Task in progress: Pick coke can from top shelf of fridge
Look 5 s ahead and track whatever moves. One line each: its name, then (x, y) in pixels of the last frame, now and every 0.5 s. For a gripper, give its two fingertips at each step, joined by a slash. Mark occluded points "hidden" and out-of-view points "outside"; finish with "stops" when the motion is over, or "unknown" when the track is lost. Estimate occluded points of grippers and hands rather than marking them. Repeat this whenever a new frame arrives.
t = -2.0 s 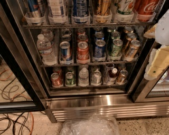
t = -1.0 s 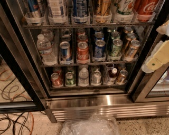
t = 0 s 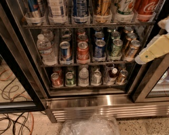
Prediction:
robot gripper: (138, 62)/(138, 58) (131, 57)/(132, 53) (125, 44)/(127, 41) (122, 38)/(124, 36) (119, 33)/(121, 32) (117, 24)/(120, 23) (116, 21)/(119, 20) (122, 14)/(130, 13) (128, 8)/(140, 7) (127, 12)/(141, 9) (125, 15)/(143, 12)

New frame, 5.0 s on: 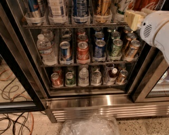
robot gripper: (125, 15)/(143, 12) (128, 13)/(145, 9) (130, 10)/(148, 7) (132, 10)/(151, 7) (135, 13)/(154, 10) (138, 13)/(160, 10) (140, 12)/(165, 10) (140, 9)/(165, 8) (141, 7)/(164, 6) (139, 5)/(161, 5) (136, 4)/(158, 5)

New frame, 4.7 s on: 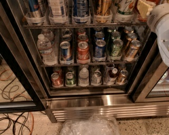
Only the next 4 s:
red Coca-Cola can: (148, 8) (148, 8) (147, 8) (146, 8) (146, 7) (146, 5) (146, 2) (144, 9) (136, 20)
robot gripper: (138, 4)/(159, 5) (136, 5)/(157, 6) (135, 6)/(155, 7) (135, 7)/(154, 7) (135, 7)/(153, 7) (138, 3)/(155, 4) (141, 0)/(157, 0) (133, 5)/(153, 5) (123, 22)/(145, 19)

